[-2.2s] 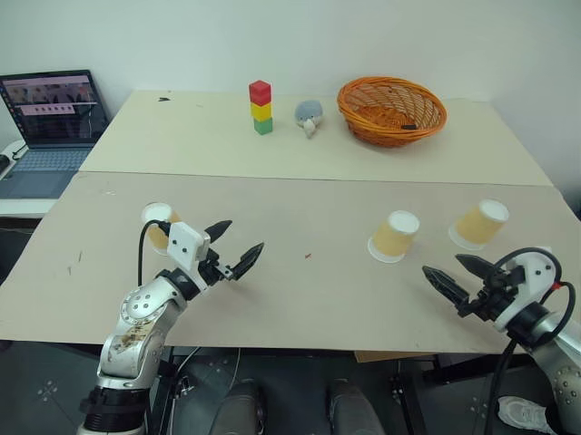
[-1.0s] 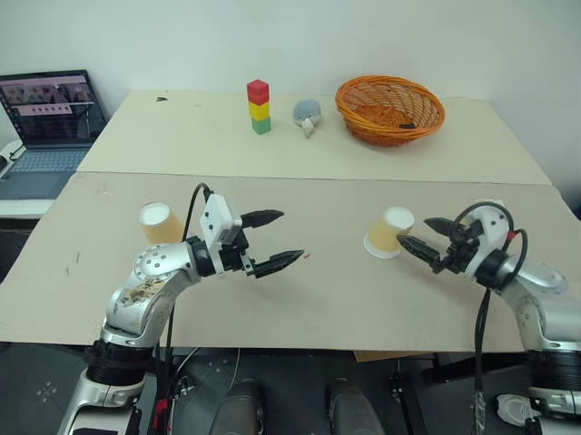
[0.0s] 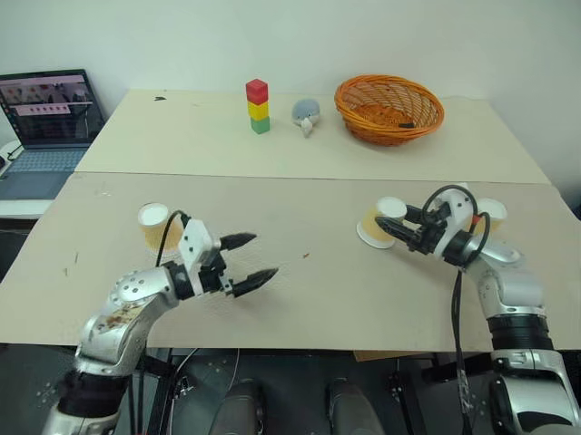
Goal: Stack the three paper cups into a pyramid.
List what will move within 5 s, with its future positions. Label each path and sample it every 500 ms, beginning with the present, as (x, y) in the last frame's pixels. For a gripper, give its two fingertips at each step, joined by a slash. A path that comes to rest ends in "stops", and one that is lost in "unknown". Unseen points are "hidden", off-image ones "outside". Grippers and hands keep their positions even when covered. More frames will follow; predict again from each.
yellow paper cup: (380, 223) (350, 226) (311, 230) (274, 236) (276, 235) stops
yellow paper cup: (478, 224) (478, 224) (478, 224) (478, 224) (478, 224) (478, 224) (478, 224) (478, 224) (477, 223) (475, 221) (442, 225)
left gripper: (257, 236)/(279, 269) (244, 248)/(267, 281) (230, 241)/(258, 271) (223, 232)/(253, 261) (266, 225)/(289, 262) (310, 218)/(325, 263) (328, 217)/(340, 265) (329, 219)/(340, 266) (317, 215)/(332, 259) (308, 211)/(326, 254) (288, 212)/(309, 252)
right gripper: (374, 218)/(398, 205) (343, 223)/(363, 206) (305, 228)/(320, 206) (275, 235)/(287, 208) (369, 226)/(394, 209) (463, 217)/(501, 211) (498, 228)/(539, 227) (485, 228)/(524, 229) (474, 219)/(509, 218) (465, 208)/(499, 205) (436, 209)/(459, 202)

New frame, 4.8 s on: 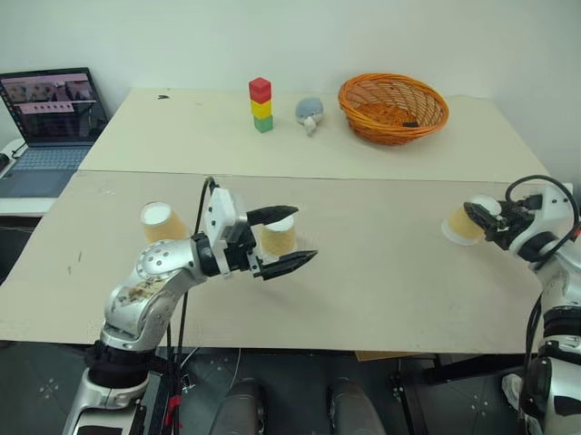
yellow paper cup: (470, 220) (400, 232) (336, 234) (319, 239) stops
left gripper: (299, 209)/(319, 251) (271, 216)/(294, 254) (248, 221)/(273, 256) (247, 221)/(275, 256) (249, 217)/(278, 252) (251, 212)/(279, 246) (198, 242)/(233, 253) (144, 244)/(190, 245) (122, 227)/(170, 223) (138, 215)/(182, 214) (142, 206)/(186, 205)
right gripper: (464, 202)/(491, 200) (394, 220)/(411, 205) (330, 227)/(340, 202) (313, 235)/(320, 209) (319, 229)/(327, 204) (347, 216)/(353, 190) (357, 255)/(362, 224) (350, 254)/(357, 221) (354, 227)/(367, 197) (363, 207)/(377, 176) (371, 205)/(387, 175)

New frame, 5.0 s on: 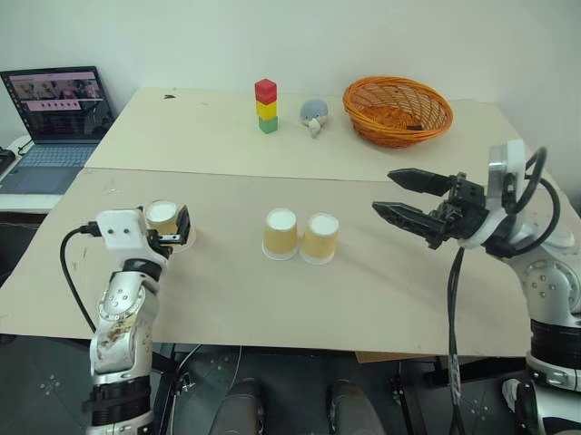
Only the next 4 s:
yellow paper cup: (172, 227) (173, 226) (179, 187) (224, 144) (317, 179) (311, 188) (307, 201) stops
left gripper: (142, 206)/(186, 205) (147, 209)/(187, 206) (154, 169)/(190, 169) (202, 118)/(237, 128) (308, 147)/(330, 172) (306, 156)/(324, 183) (300, 169)/(319, 196) (307, 165)/(324, 195) (271, 67)/(299, 82)
right gripper: (371, 205)/(387, 175) (374, 206)/(391, 175) (377, 204)/(394, 174) (385, 211)/(405, 183) (399, 235)/(422, 206) (401, 239)/(427, 212) (401, 237)/(426, 208) (402, 233)/(427, 205) (403, 232)/(427, 205)

